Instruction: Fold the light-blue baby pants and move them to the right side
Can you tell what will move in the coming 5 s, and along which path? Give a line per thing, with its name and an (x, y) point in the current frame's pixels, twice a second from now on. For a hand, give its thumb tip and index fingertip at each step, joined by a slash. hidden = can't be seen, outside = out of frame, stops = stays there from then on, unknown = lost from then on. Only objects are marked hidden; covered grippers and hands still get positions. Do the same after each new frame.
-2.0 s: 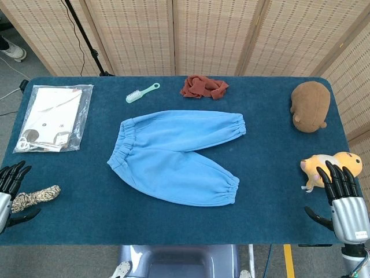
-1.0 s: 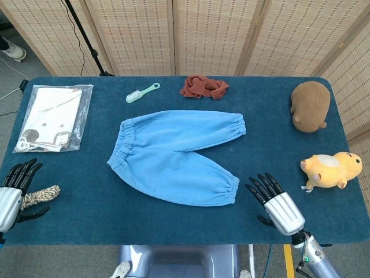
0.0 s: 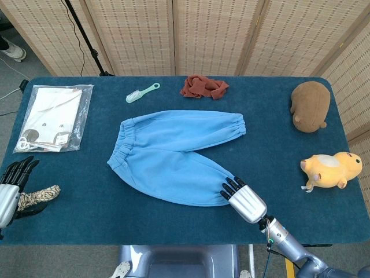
light-blue baby pants: (175, 156) (175, 156) (175, 156) (175, 156) (175, 155) (175, 154) (176, 153) (176, 153) (177, 151) (178, 148) (180, 142)
left robot hand: (47, 203)/(39, 160) (46, 204)/(38, 160) (47, 203)/(37, 160) (53, 200)/(52, 158) (74, 191)/(88, 156) (101, 183)/(118, 155) (117, 175)/(129, 156) (120, 173)/(128, 166) (120, 173)/(122, 169) (119, 168)/(122, 164) (122, 157)/(126, 152)
right robot hand: (232, 203)/(221, 192) (227, 200)/(216, 190) (225, 199)/(214, 189) (223, 198)/(215, 191) (223, 200)/(217, 192) (225, 197)/(222, 189) (227, 197)/(225, 189) (226, 197)/(225, 188) (227, 196)/(226, 186) (229, 187)/(229, 178) (231, 164)/(232, 152)

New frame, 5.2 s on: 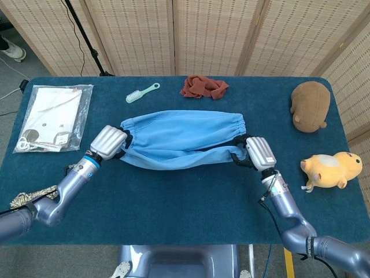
light-blue baby pants: (180, 140) (178, 134) (178, 133) stops
left robot hand: (123, 153)/(127, 147) (124, 137)/(125, 130) (125, 129)/(126, 123) (127, 123)/(129, 118) (130, 121)/(132, 115) (132, 119)/(137, 103) (137, 119)/(144, 89) (127, 138)/(142, 110) (117, 157)/(139, 134) (117, 155)/(138, 136) (119, 152)/(136, 136)
right robot hand: (232, 154)/(234, 142) (236, 136)/(238, 126) (236, 125)/(238, 117) (236, 118)/(238, 110) (236, 116)/(238, 109) (235, 116)/(235, 103) (232, 116)/(236, 84) (255, 143)/(264, 104) (281, 171)/(294, 131) (291, 177)/(312, 137) (290, 180)/(308, 139)

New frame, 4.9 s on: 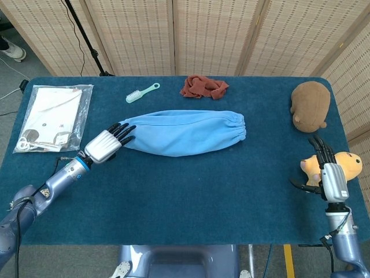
light-blue baby pants: (180, 132) (180, 131) (180, 131) (180, 131) (177, 132) (167, 133) (163, 133) (174, 133) (182, 132) stops
left robot hand: (117, 153)/(135, 137) (124, 148)/(139, 131) (126, 145)/(139, 129) (128, 141)/(138, 129) (125, 139)/(134, 130) (114, 139)/(122, 130) (119, 139)/(126, 131) (151, 139)/(159, 132) (181, 139)/(189, 133) (198, 136)/(211, 123) (200, 131)/(220, 108)
right robot hand: (290, 180)/(308, 139) (290, 179)/(309, 138) (289, 179)/(311, 138) (290, 180)/(314, 137) (291, 181)/(315, 138) (289, 182)/(314, 139) (288, 183)/(311, 140) (288, 182)/(311, 139) (291, 179)/(315, 137) (294, 177)/(320, 136) (294, 178)/(319, 136)

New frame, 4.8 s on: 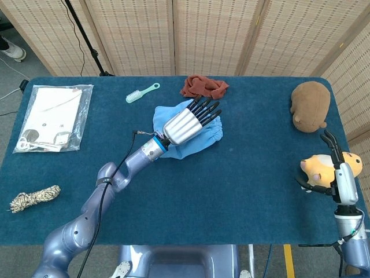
left robot hand: (202, 133)/(221, 111) (198, 129)/(218, 103) (161, 120)/(175, 83) (100, 141)/(103, 98) (55, 170)/(44, 126) (43, 179)/(26, 134) (42, 179)/(25, 134) (43, 179)/(28, 134) stops
right robot hand: (295, 177)/(320, 135) (293, 179)/(317, 137) (291, 183)/(306, 141) (282, 179)/(285, 140) (251, 179)/(239, 145) (214, 180)/(191, 151) (199, 170)/(176, 144) (195, 157)/(177, 133) (194, 150)/(180, 127) (192, 145)/(184, 120) (193, 142)/(188, 124)

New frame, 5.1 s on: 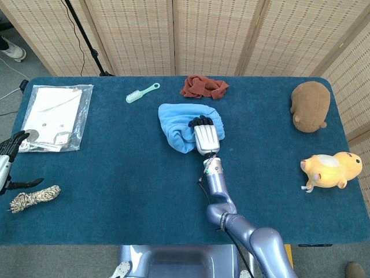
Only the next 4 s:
light-blue baby pants: (190, 126) (191, 127) (194, 125) (206, 118) (240, 111) (279, 116) (281, 131) (262, 139) (255, 142)
left robot hand: (43, 179)/(29, 134) (44, 180)/(31, 135) (46, 182)/(34, 136) (48, 184)/(37, 139) (50, 187)/(41, 141) (52, 190)/(44, 144) (52, 191)/(43, 145) (51, 191)/(42, 145) (48, 193)/(38, 147)
right robot hand: (194, 142)/(189, 125) (195, 142)/(190, 127) (196, 140)/(193, 122) (207, 133)/(206, 111) (241, 125)/(242, 102) (276, 130)/(274, 107) (273, 145)/(268, 120) (251, 159)/(247, 124) (253, 171)/(252, 130)

